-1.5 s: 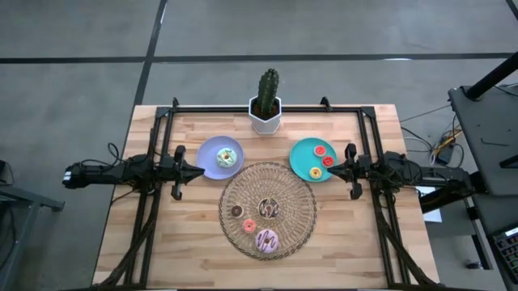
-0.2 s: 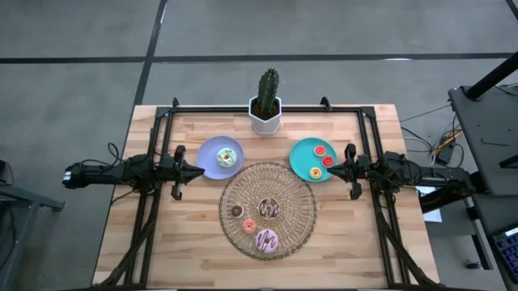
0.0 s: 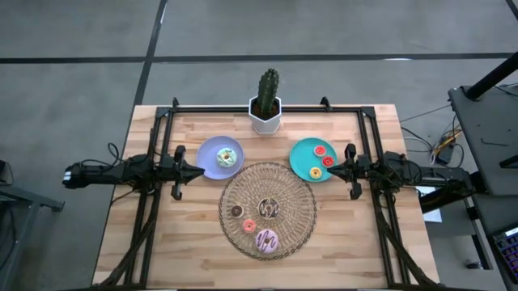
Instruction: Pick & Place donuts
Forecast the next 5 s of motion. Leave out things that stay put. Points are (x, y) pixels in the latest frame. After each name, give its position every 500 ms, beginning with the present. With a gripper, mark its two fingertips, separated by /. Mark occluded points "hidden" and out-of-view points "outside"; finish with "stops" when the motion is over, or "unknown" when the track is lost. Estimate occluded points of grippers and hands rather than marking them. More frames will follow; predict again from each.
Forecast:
robot's left gripper: (205, 172)/(205, 172) (205, 172)/(205, 172) (190, 158)/(190, 158) (161, 142)/(161, 142) (153, 125)/(153, 125) (204, 132)/(204, 132) (232, 136)/(231, 144) (247, 143)/(246, 158) (256, 148)/(256, 162) (264, 150)/(264, 164) (266, 162)/(266, 175)

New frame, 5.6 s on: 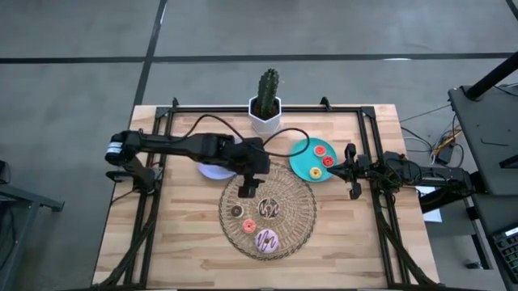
robot's left gripper: (267, 166)/(265, 179) (270, 181)/(268, 194) (268, 185)/(270, 196) (267, 189)/(270, 200) (264, 191)/(268, 201) (263, 196)/(268, 205) (268, 198)/(272, 208) (267, 198)/(272, 208) (266, 198)/(272, 210) stops

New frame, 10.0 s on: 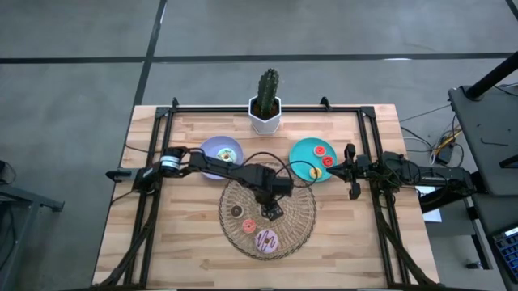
chocolate striped donut: (270, 208) (270, 205) (266, 195) (248, 186) (230, 174) (215, 165) (208, 165) stops
robot's left gripper: (269, 201)/(272, 207) (268, 196)/(271, 202) (264, 186)/(267, 191) (250, 177)/(254, 182) (227, 166)/(231, 171) (211, 155)/(216, 159) (203, 158)/(208, 162) (201, 160)/(206, 164) (204, 160)/(209, 163) stops

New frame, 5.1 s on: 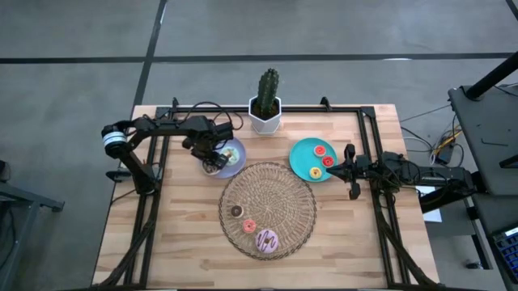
chocolate striped donut: (211, 166) (211, 166) (211, 166) (210, 164) (208, 154) (210, 147) (212, 144) stops
robot's left gripper: (206, 159)/(211, 163) (207, 159)/(212, 163) (207, 159)/(212, 162) (203, 157)/(208, 161) (200, 146)/(206, 149) (205, 140)/(210, 143) (208, 137)/(213, 141) stops

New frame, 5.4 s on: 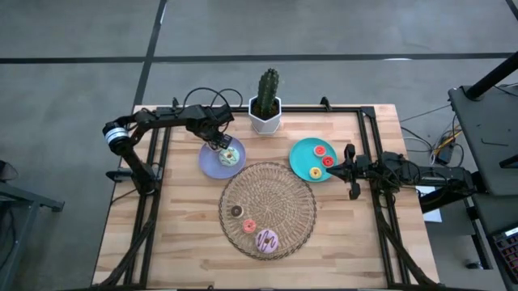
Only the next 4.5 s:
robot's left gripper: (211, 135)/(216, 138) (212, 136)/(217, 139) (211, 136)/(219, 140) (213, 131)/(221, 136) (220, 136)/(228, 141) (238, 142)/(245, 149) (244, 157)/(249, 166) (236, 172)/(238, 183) (240, 194)/(240, 206) (253, 214)/(251, 227)

